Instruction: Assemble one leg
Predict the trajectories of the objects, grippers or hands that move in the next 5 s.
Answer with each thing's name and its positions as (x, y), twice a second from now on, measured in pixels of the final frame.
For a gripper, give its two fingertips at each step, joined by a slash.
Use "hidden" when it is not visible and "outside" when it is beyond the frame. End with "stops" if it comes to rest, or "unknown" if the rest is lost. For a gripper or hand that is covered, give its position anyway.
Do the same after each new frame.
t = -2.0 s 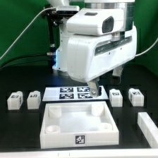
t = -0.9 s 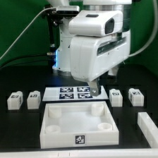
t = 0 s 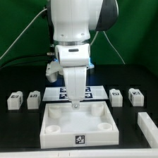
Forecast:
white square tabletop: (79, 124) (79, 125) (79, 126) (79, 127) (86, 129) (107, 134) (111, 134) stops
gripper: (75, 107)/(74, 96) (76, 115)/(75, 103) (75, 109)/(75, 108) (75, 109)/(75, 108) (80, 110)/(79, 109) (100, 116)/(100, 115) (104, 115)/(104, 114) (104, 119)/(102, 112) (105, 121)/(101, 109) (104, 119)/(102, 107) (124, 103)/(134, 95)

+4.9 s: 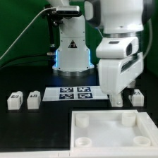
white table leg with markers: (136, 97) (136, 97) (136, 97) (136, 97) (136, 97) (136, 97) (136, 97) (137, 96) (136, 90) (136, 84) (136, 75)
gripper: (119, 106)/(126, 96) (129, 101)/(146, 93) (133, 95)/(156, 91) (130, 94)/(153, 91) (130, 93)/(153, 91) (129, 96)/(151, 94) (129, 99)/(150, 97) (135, 99)/(144, 98) (135, 99)/(144, 98) (133, 86)/(144, 84) (133, 70)/(144, 68)

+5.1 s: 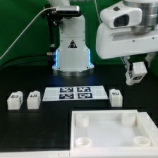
white table leg with markers: (136, 73) (132, 62) (128, 71) (134, 90) (139, 104) (142, 112) (146, 120) (146, 122) (144, 123) (143, 123) (142, 123)
gripper: (132, 70)/(144, 68) (126, 52)/(140, 50) (115, 56)/(129, 55) (130, 73)/(145, 71) (130, 91)/(145, 89) (133, 99)/(147, 96) (136, 107)/(151, 104) (138, 105)/(153, 103) (135, 107)/(149, 105) (135, 112)/(150, 110) (133, 112)/(152, 110)

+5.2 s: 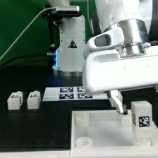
gripper: (127, 114)/(157, 109) (126, 114)/outside (127, 111)/outside (128, 112)/outside (128, 112)/outside (130, 110)/outside (124, 114)/(157, 106) (128, 115)/outside (141, 112)/(146, 110) (136, 116)/(136, 116) (132, 114)/(144, 113)

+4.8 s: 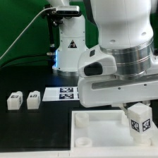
white table leg with markers: (140, 124) (140, 124) (140, 124) (140, 124) (141, 125) (141, 125) (140, 125) (142, 125) (141, 125) (143, 125) (144, 125)
gripper: (134, 116)/(138, 116) (127, 109)/(156, 104) (126, 114)/(154, 101) (126, 121)/(152, 106) (131, 119)/(149, 109) (133, 117)/(148, 113) (134, 114)/(150, 115) (142, 112)/(153, 118) (149, 112)/(157, 118) (131, 114)/outside (127, 118)/outside

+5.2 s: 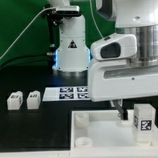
white table leg with markers: (144, 125) (145, 125) (143, 126) (143, 126) (143, 127) (143, 127) (142, 127) (142, 127) (141, 128) (145, 127) (144, 128)
gripper: (128, 119)/outside (138, 117)/(155, 117) (138, 116)/(151, 121) (139, 117)/(146, 122) (134, 113)/outside (125, 119)/outside (123, 123)/(153, 118) (132, 120)/(148, 120) (133, 117)/(143, 122) (141, 115)/(146, 122) (134, 115)/outside

